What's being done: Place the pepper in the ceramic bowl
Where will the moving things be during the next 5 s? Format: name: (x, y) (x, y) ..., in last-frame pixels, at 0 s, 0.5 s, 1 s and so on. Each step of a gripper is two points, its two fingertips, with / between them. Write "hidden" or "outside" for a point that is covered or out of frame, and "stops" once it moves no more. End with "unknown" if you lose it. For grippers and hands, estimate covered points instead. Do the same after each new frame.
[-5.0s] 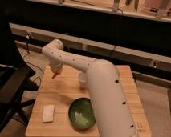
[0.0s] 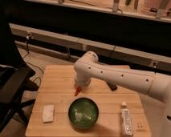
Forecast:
small red pepper: (78, 91) (79, 91) (79, 92) (79, 92) (80, 92) (80, 93) (81, 93) (81, 94) (81, 94) stops
robot's right gripper: (81, 90)/(80, 90) (82, 91)/(81, 91) (82, 92)/(81, 91) (83, 92)/(82, 92) (83, 93)/(82, 92) (83, 93)/(82, 93) (84, 93)/(82, 93) (84, 94)/(83, 93) stops

